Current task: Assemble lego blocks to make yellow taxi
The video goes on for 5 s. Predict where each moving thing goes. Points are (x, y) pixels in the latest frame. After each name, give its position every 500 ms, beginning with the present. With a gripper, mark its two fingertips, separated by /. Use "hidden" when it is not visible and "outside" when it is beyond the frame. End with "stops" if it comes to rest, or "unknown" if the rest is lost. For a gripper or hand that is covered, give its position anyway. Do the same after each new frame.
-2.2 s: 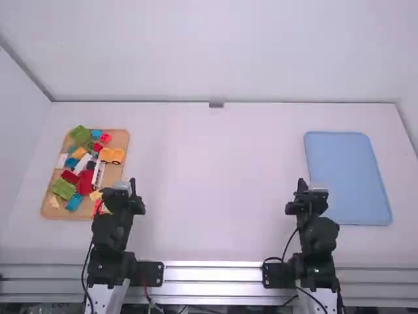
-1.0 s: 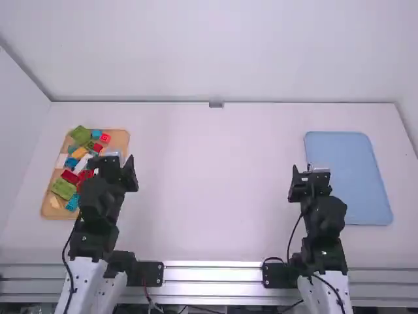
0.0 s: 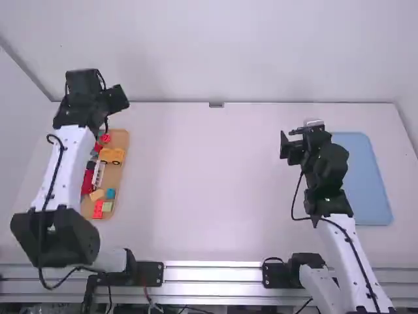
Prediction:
yellow wheeled car base: (112, 156) (112, 156) (112, 156) (112, 156) (112, 156) (112, 155) (110, 152) (123, 143) (161, 146) (197, 172) (211, 192)
robot's left gripper: (94, 103)/(120, 93) (94, 124)/(113, 106) (106, 146)/(118, 125) (108, 157)/(118, 136) (112, 162)/(120, 142) (114, 163)/(121, 145) (115, 161)/(119, 150) (112, 149)/(120, 138) (164, 142)/(179, 140) (197, 173)/(204, 185) (207, 188)/(206, 201)
robot's right gripper: (281, 131)/(311, 125) (279, 126)/(310, 121) (272, 124)/(303, 119) (263, 125)/(293, 118) (262, 127)/(292, 120) (262, 127)/(292, 120) (262, 127)/(292, 120) (262, 127)/(292, 120) (262, 131)/(291, 125) stops

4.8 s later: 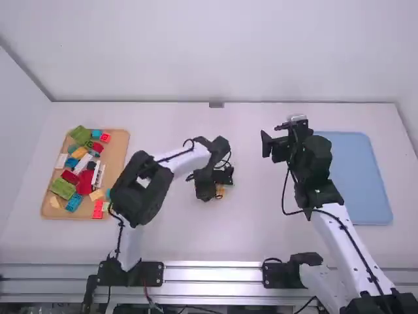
robot's left gripper: (204, 187)/(206, 200) (206, 188)/(206, 201) (206, 182)/(206, 206) (208, 168)/(211, 192) (171, 134)/(196, 143) (118, 151)/(142, 133) (91, 162)/(103, 136) (68, 178)/(75, 151) (31, 199)/(49, 173) (35, 202)/(53, 186) (50, 208)/(61, 200)
robot's right gripper: (262, 131)/(291, 125) (262, 132)/(291, 125) (262, 131)/(291, 125) (262, 131)/(291, 125) (262, 130)/(292, 123) (265, 129)/(295, 123) (265, 129)/(295, 123) (266, 129)/(296, 123) (266, 129)/(296, 123) (266, 129)/(296, 123) (269, 127)/(299, 122)

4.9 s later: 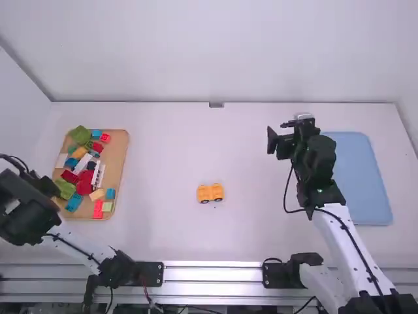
small yellow sloped brick: (54, 202) hidden hidden hidden hidden hidden hidden hidden (218, 144) hidden hidden
robot's left gripper: (47, 208)/(60, 199) (54, 210)/(64, 203) (59, 209)/(62, 206) (57, 182)/(61, 179) (127, 132)/(132, 133) (198, 131)/(200, 136) (205, 141)/(207, 145) (207, 143)/(210, 147) (209, 141)/(211, 145) (210, 141)/(213, 145) (205, 129)/(220, 152)
robot's right gripper: (268, 127)/(299, 122) (269, 126)/(300, 121) (269, 126)/(300, 121) (262, 122)/(292, 115) (230, 116)/(250, 106) (217, 129)/(229, 124) (211, 140)/(218, 137) (209, 143)/(215, 141) (208, 141)/(217, 139) (210, 141)/(214, 141) (208, 142)/(212, 141)

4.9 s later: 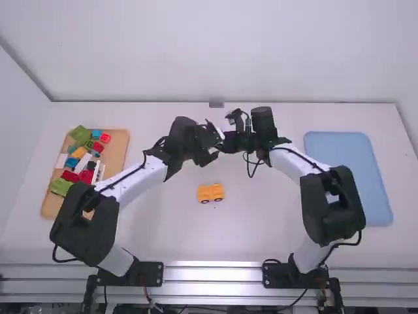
small yellow sloped brick: hidden hidden (205, 151) (202, 151) (199, 151) (199, 150) (192, 159) (188, 179) (186, 186) (185, 193) (184, 198)
robot's left gripper: (207, 132)/(218, 150) (202, 140)/(216, 162) (193, 137)/(199, 160) (200, 143)/(201, 166) (200, 147)/(200, 162) (200, 151)/(200, 158) (191, 159)/(193, 166) (184, 178)/(184, 184) (178, 192)/(178, 199) (180, 194)/(181, 202) (182, 184)/(182, 208)
robot's right gripper: (209, 142)/(213, 141) (214, 136)/(219, 134) (205, 151)/(207, 145) (204, 152)/(204, 145) (198, 155)/(198, 148) (198, 159)/(198, 141) (204, 148)/(214, 126) (218, 139)/(240, 122) (228, 140)/(252, 126) stops

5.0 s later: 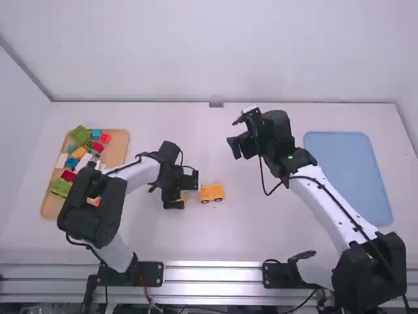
small yellow sloped brick: (184, 198) (184, 198) (184, 198) (184, 196) (184, 194) (183, 189) (188, 187) (196, 186) (202, 184) stops
robot's left gripper: (182, 184)/(182, 208) (177, 169)/(178, 193) (179, 180)/(181, 205) (182, 184)/(184, 207) (183, 191)/(184, 200) (184, 188)/(184, 196) (186, 183)/(186, 192) (195, 183)/(195, 191) (201, 183)/(202, 191) stops
robot's right gripper: (228, 139)/(252, 126) (231, 138)/(256, 125) (229, 148)/(251, 131) (225, 163)/(240, 141) (224, 167)/(237, 144) (223, 173)/(234, 149) (219, 198)/(219, 172) (216, 206)/(214, 181) (214, 200)/(213, 184) (213, 198)/(213, 184) (213, 195)/(213, 181)

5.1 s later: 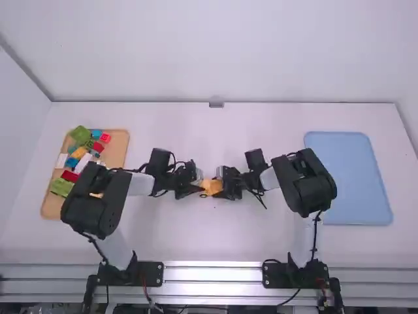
robot's left gripper: (203, 181)/(204, 188) (204, 181)/(204, 188) (202, 183)/(202, 190) (202, 174)/(203, 198) (202, 178)/(202, 178) (204, 186)/(204, 186) (206, 186)/(206, 186) (206, 185)/(206, 185) (206, 178)/(206, 178) (189, 141)/(196, 166) (154, 129)/(171, 148)
robot's right gripper: (213, 194)/(213, 181) (213, 194)/(213, 180) (212, 194)/(212, 181) (212, 194)/(213, 181) (212, 194)/(213, 181) (212, 194)/(213, 181) (213, 194)/(213, 180) (213, 193)/(213, 180) (213, 192)/(213, 178) (213, 193)/(214, 175) (223, 190)/(225, 167)

